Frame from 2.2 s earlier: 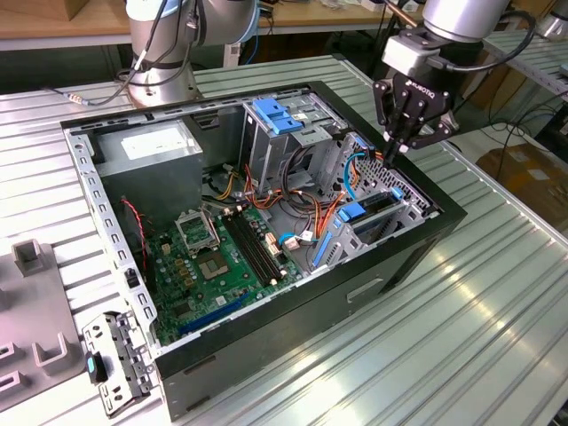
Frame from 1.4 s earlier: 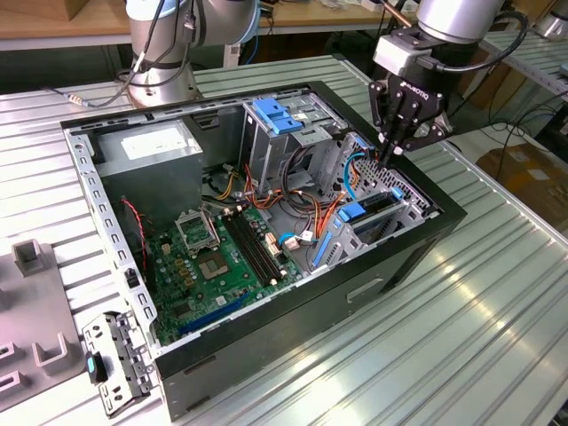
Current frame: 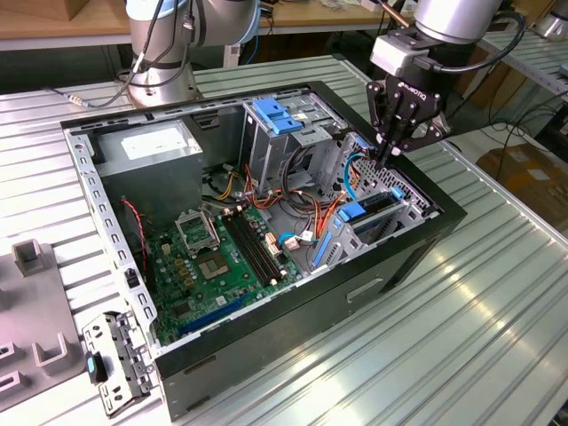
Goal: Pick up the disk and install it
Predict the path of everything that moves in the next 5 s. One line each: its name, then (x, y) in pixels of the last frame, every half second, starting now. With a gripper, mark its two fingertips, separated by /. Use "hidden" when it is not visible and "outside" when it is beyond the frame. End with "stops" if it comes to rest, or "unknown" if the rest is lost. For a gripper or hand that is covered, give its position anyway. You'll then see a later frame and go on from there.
multicolored SATA power cable: (363, 160) (364, 160) (365, 162) (367, 164) (367, 164) (367, 164) (367, 165) (366, 168) (366, 170) stops
gripper: (384, 158)/(387, 161) (384, 159)/(387, 162) (387, 164)/(390, 167) (389, 166)/(392, 169) (389, 166)/(392, 169) (389, 166)/(392, 169) (389, 169)/(392, 172) (384, 172)/(388, 175) (385, 176)/(388, 179) (383, 180)/(386, 183) (383, 182)/(386, 185)

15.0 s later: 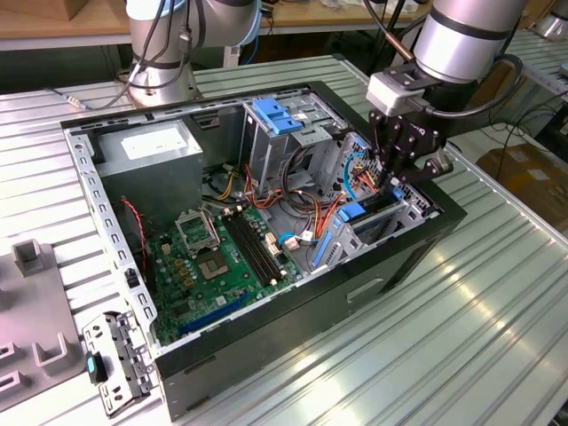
gripper: (383, 185)/(389, 191) (386, 187)/(386, 188) (386, 187)/(387, 188) (386, 187)/(387, 188) (386, 187)/(387, 187) (383, 189)/(383, 189) (379, 190)/(379, 191) (384, 181)/(385, 181) (391, 167)/(391, 168) (386, 158)/(387, 159) (383, 155)/(384, 155)

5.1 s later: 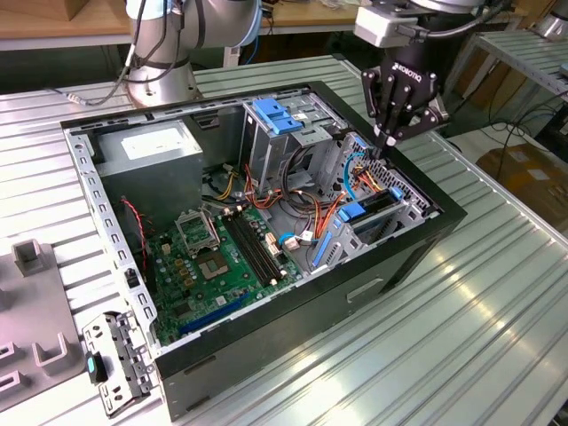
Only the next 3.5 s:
gripper: (383, 154)/(383, 154) (378, 150)/(378, 150) (371, 150)/(371, 150) (367, 149)/(370, 151) (365, 146)/(372, 151) (367, 140)/(374, 145) (367, 144)/(374, 149) (365, 152)/(372, 157)

